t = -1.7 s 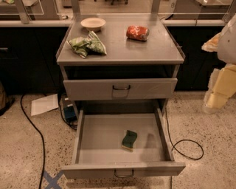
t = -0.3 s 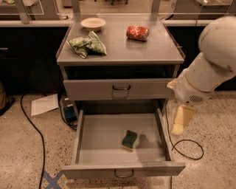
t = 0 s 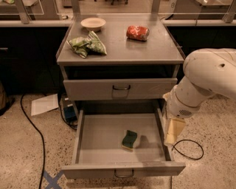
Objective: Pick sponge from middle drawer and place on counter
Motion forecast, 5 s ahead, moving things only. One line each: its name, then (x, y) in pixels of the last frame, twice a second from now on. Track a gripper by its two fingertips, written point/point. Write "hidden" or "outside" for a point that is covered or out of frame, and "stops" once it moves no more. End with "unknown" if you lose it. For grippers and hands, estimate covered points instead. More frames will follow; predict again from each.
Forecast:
robot gripper with yellow fingers: (169, 144)/(164, 97) (164, 145)/(160, 98) (152, 143)/(146, 99) (142, 142)/(132, 102) (140, 146)/(128, 109) (139, 149)/(123, 116) (135, 152)/(121, 121) (132, 154)/(120, 124) (132, 155)/(120, 124) (134, 156)/(122, 126) (136, 159)/(125, 130)

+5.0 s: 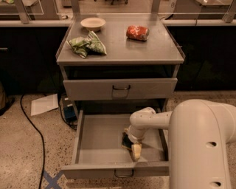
green and yellow sponge: (129, 140) (128, 139) (127, 139) (127, 140) (127, 141) (127, 141) (127, 142) (129, 140) (135, 130) (139, 118) (141, 102)
robot gripper with yellow fingers: (136, 159)/(125, 130) (136, 161)/(124, 131) (136, 160)/(124, 132) (135, 159)/(125, 133) (135, 158)/(125, 134) (135, 159)/(125, 134) (132, 154)/(126, 137) (132, 146)/(128, 136) (137, 137)/(134, 127) (141, 125)/(138, 114) (143, 110)/(139, 99)

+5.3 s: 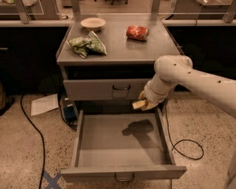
green and yellow sponge: (141, 102) (146, 86) (148, 69) (148, 50) (145, 43) (141, 43) (136, 43) (133, 45) (129, 47) stops
robot gripper with yellow fingers: (143, 110)/(139, 99) (147, 94)/(143, 83) (149, 77)/(145, 64) (149, 59)/(145, 45) (147, 52)/(142, 38) (143, 51)/(139, 39) (139, 51)/(135, 39) (135, 52)/(131, 40) (132, 53)/(128, 42) stops

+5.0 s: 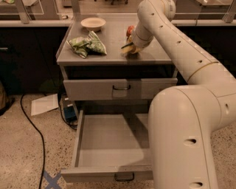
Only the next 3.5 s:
green and yellow sponge: (129, 47) (131, 43) (133, 39) (134, 37) (132, 41) (130, 44) stops
robot gripper with yellow fingers: (132, 53)/(128, 41) (134, 49)/(130, 38) (136, 46)/(132, 34) (137, 45)/(132, 33) (135, 48)/(131, 37) (133, 52)/(129, 40) stops

